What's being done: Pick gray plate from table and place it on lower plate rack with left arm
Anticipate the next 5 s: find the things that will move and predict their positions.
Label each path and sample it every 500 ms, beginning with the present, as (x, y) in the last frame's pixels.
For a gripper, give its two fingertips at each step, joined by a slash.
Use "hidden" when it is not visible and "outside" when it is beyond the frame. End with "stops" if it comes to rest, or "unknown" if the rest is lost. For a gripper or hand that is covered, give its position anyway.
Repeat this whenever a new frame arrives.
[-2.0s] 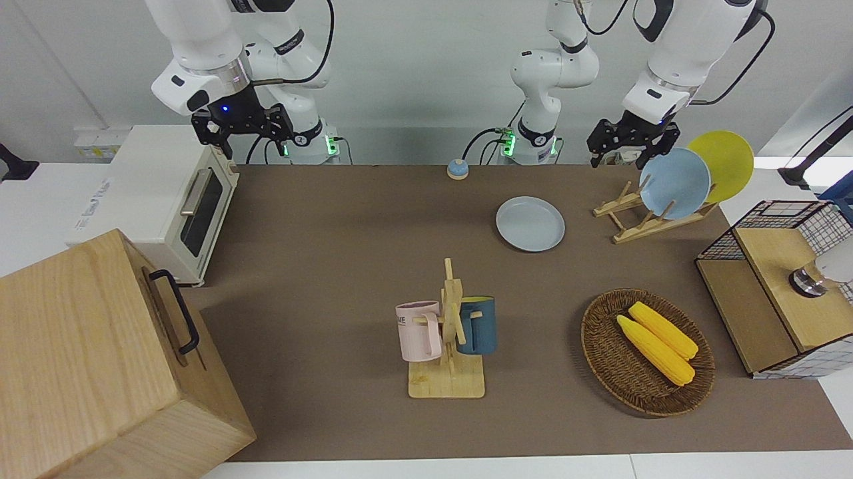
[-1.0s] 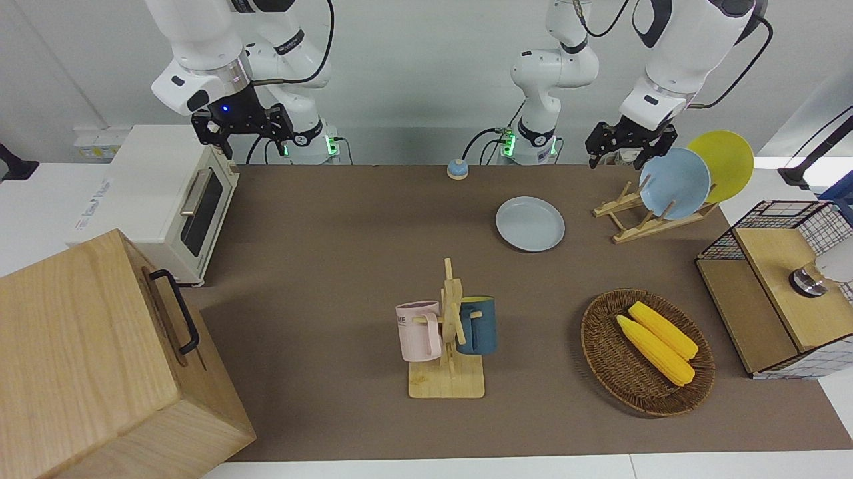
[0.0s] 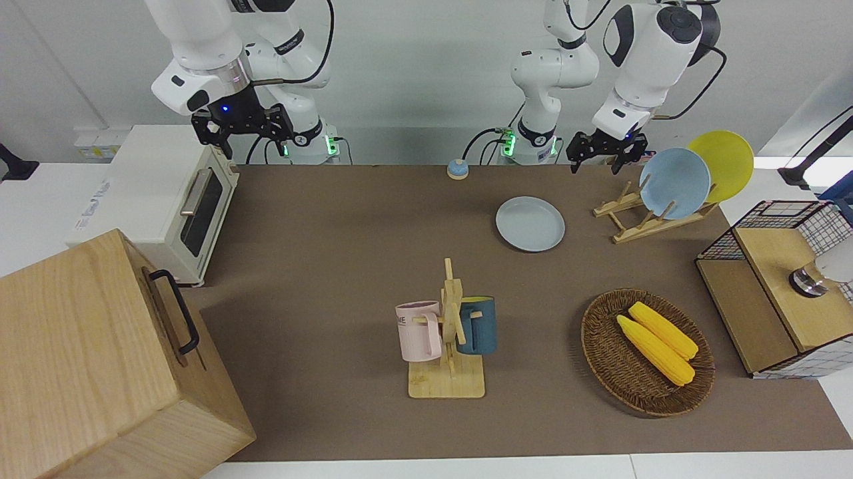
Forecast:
gray plate: (530, 224) (530, 224) (530, 224) (530, 224) (530, 224) (530, 224) (531, 224) (532, 226) (533, 229) (540, 214) (548, 194)
robot's left gripper: (575, 171)/(613, 171) (564, 195)/(598, 194) (554, 208)/(586, 207) (550, 220)/(582, 219) (548, 223)/(579, 222) (547, 225)/(577, 224) (557, 228)/(565, 228) (559, 228)/(561, 228) (566, 225)/(567, 225) (576, 209)/(577, 209) (586, 189)/(587, 189)

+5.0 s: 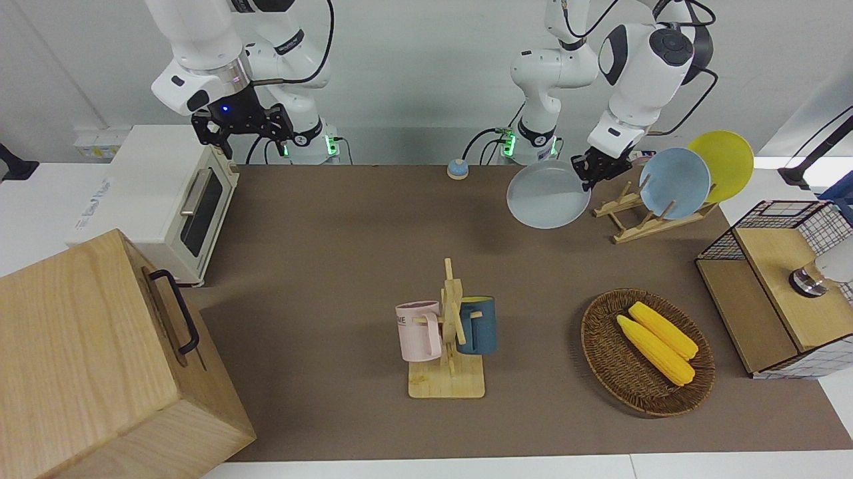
gray plate: (548, 194) (576, 186) (600, 182) (619, 185) (637, 187) (643, 194) (637, 200) stops
robot's left gripper: (586, 189)/(587, 189) (604, 181)/(605, 181) (647, 162)/(648, 162) (675, 156)/(677, 156) (684, 158)/(686, 158) (674, 168)/(675, 167) (667, 175)/(668, 174) (663, 178)/(668, 175) (655, 182)/(674, 172) (642, 186)/(678, 168) (627, 186)/(668, 174)

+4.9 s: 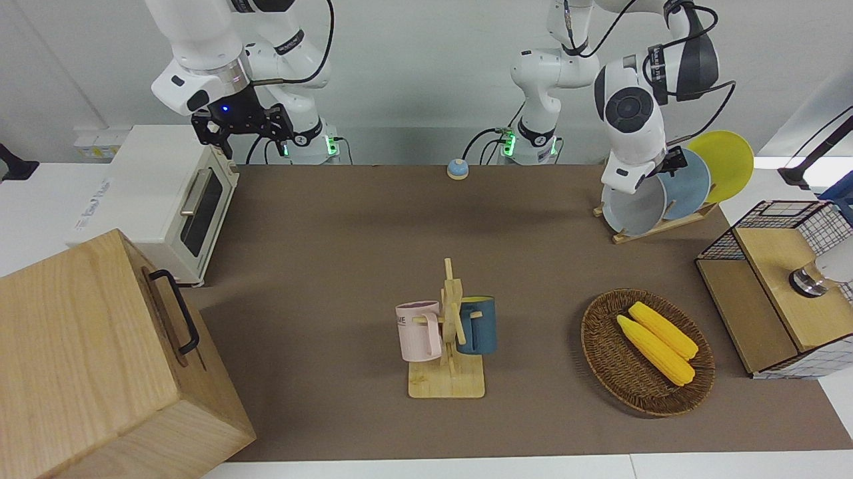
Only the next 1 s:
robot's left gripper: (630, 186)/(671, 173) (609, 187)/(650, 182) (604, 183)/(647, 185)

